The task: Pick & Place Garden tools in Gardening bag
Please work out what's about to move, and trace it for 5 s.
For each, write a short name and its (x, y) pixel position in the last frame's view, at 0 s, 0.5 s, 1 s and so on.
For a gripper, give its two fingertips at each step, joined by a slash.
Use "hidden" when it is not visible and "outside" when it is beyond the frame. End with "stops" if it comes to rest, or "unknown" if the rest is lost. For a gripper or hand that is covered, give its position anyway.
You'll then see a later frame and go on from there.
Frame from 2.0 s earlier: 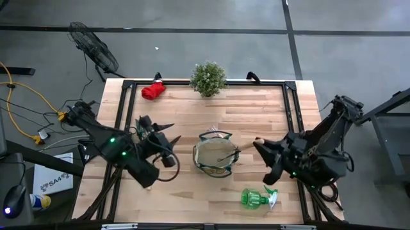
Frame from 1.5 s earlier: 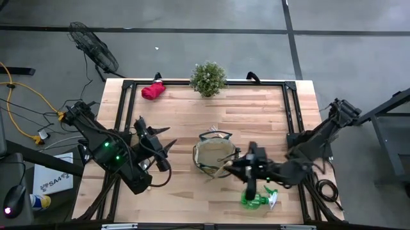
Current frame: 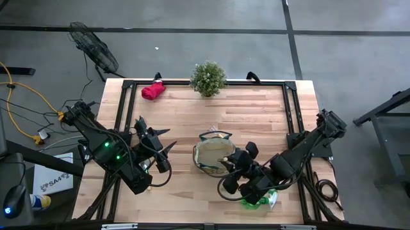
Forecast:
robot's left gripper: (170, 130)/(176, 140) (170, 130)/(176, 140) (170, 129)/(176, 140) (170, 129)/(176, 140) (170, 129)/(176, 140) (170, 130)/(176, 141) (170, 130)/(176, 141) (159, 138)/(166, 147) (149, 152)/(150, 162) (148, 168)/(142, 175) (154, 182)/(145, 187)
robot's right gripper: (223, 159)/(224, 157) (224, 161)/(225, 159) (223, 163)/(224, 161) (222, 166)/(223, 163) (222, 168)/(222, 165) (220, 167)/(221, 162) (219, 159)/(221, 154) (227, 149)/(229, 144) (229, 149)/(231, 145) stops

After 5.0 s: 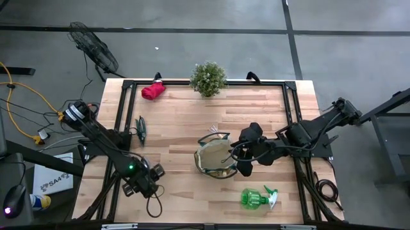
wooden-handled garden tool: (147, 174) (147, 174) (147, 174) hidden hidden (185, 172) (202, 161) (211, 160) (217, 164) (219, 169) (218, 175)
robot's left gripper: (154, 182)/(145, 187) (152, 183)/(144, 187) (151, 187)/(147, 188) (158, 190)/(156, 191) (176, 183)/(175, 186) (194, 165)/(195, 168) (210, 153)/(212, 156) (218, 151)/(220, 153) (220, 155)/(223, 157) (222, 160)/(225, 162) (220, 167)/(223, 169)
robot's right gripper: (229, 151)/(231, 146) (229, 151)/(231, 146) (229, 151)/(231, 146) (230, 152)/(231, 147) (245, 153)/(246, 148) (251, 160)/(250, 156) (257, 151)/(255, 147) (256, 141)/(255, 137) stops

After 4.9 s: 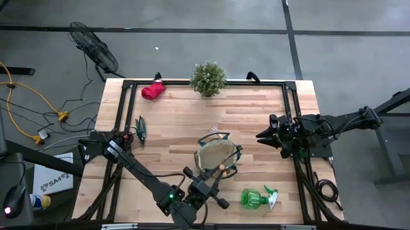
beige gardening bag with green trim: (217, 156) (217, 156) (217, 155) (218, 154) (219, 153) (221, 151) (222, 149) stops
wooden-handled garden tool: (221, 173) (221, 173) (221, 173) (222, 171) (223, 170) (224, 167) stops
wooden-handled garden tool: (218, 174) (218, 176) (219, 175) (219, 172) (219, 169) (218, 166) (217, 162) (215, 163) (214, 164) hidden hidden
robot's left gripper: (221, 166)/(223, 168) (220, 168)/(222, 170) (222, 168)/(224, 170) (223, 164)/(225, 166) (223, 161)/(225, 162) (220, 159)/(223, 161) (220, 154)/(222, 156) (221, 151)/(223, 152) (217, 146)/(224, 151) (215, 142)/(223, 148) (217, 150)/(224, 157)

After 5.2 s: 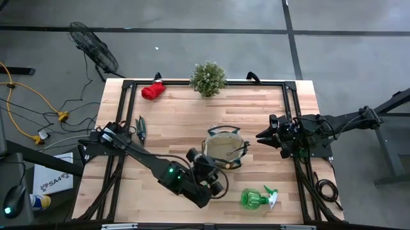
beige gardening bag with green trim: (225, 148) (225, 148) (225, 148) (225, 148) (225, 148) (225, 147) (227, 145) (229, 141) stops
wooden-handled garden tool: (226, 165) (226, 165) (226, 165) (226, 165) (226, 165) (227, 164) (227, 162) (226, 157) (224, 155) stops
wooden-handled garden tool: hidden (214, 164) (214, 164) (214, 164) (214, 164) (214, 163) (215, 161) hidden hidden hidden (213, 151)
robot's left gripper: (217, 159)/(221, 165) (211, 172)/(211, 172) (210, 169)/(215, 176) (212, 161)/(219, 172) (213, 164)/(216, 168) (214, 162)/(216, 165) (215, 157)/(217, 159) (216, 150)/(219, 152) (214, 145)/(218, 149) (211, 140)/(217, 145) (205, 135)/(211, 141)

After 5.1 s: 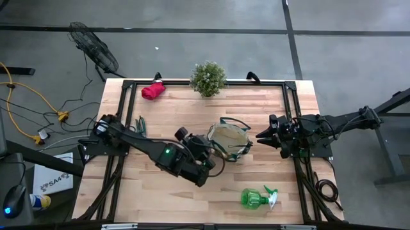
robot's left gripper: (204, 134)/(210, 141) (222, 141)/(224, 147) (226, 142)/(226, 143) (231, 142)/(231, 142) (242, 139)/(242, 139) (244, 134)/(244, 134) (236, 128)/(236, 128) (201, 110)/(201, 110) (167, 114)/(167, 114) (151, 122)/(151, 122) (144, 125)/(144, 125)

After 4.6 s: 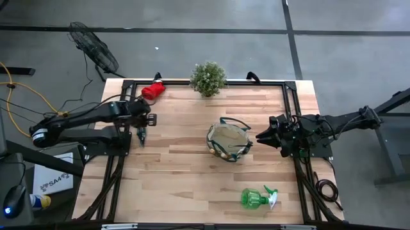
robot's left gripper: (147, 123)/(147, 123) (144, 127)/(145, 127) (141, 128)/(148, 127) (139, 127)/(146, 126) (137, 125)/(143, 124) (138, 127)/(145, 127) (141, 129)/(144, 129) (142, 129)/(145, 129) (144, 128)/(145, 128) (144, 129)/(145, 129) (142, 134)/(145, 134)

